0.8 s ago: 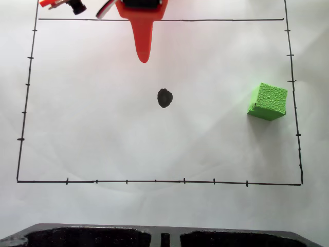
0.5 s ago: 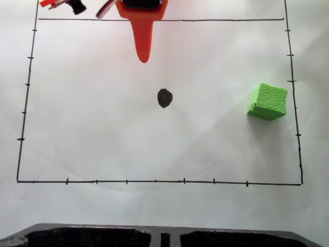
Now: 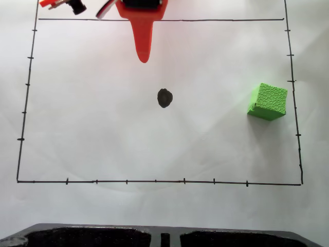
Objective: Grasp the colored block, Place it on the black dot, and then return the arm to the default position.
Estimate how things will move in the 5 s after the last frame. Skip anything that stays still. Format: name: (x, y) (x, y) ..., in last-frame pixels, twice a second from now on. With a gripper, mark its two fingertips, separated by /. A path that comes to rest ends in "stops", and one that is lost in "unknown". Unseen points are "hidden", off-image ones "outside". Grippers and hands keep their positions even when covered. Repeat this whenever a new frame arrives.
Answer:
orange gripper: (144, 62)/(144, 60) (151, 64)/(151, 62) (175, 63)/(174, 61) (204, 65)/(204, 61) (244, 79)/(244, 71) (256, 109)/(259, 76) (260, 123)/(267, 76) (265, 126)/(273, 78) (266, 132)/(273, 85) (267, 123)/(271, 87) (268, 116)/(269, 88)

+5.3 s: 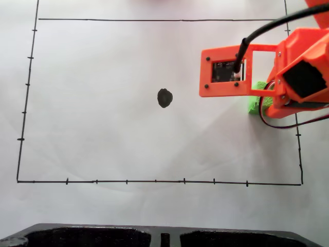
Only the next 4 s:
green block: (266, 99) (245, 93) (172, 84) hidden hidden hidden hidden (172, 92) (172, 92)
orange gripper: (269, 113)/(268, 88) (251, 109)/(247, 82) (174, 102)/(169, 76) (164, 112)/(158, 85) (178, 113)/(172, 85) (172, 108)/(163, 75) (157, 93)/(141, 57) (142, 76)/(124, 44) (127, 50)/(125, 46)

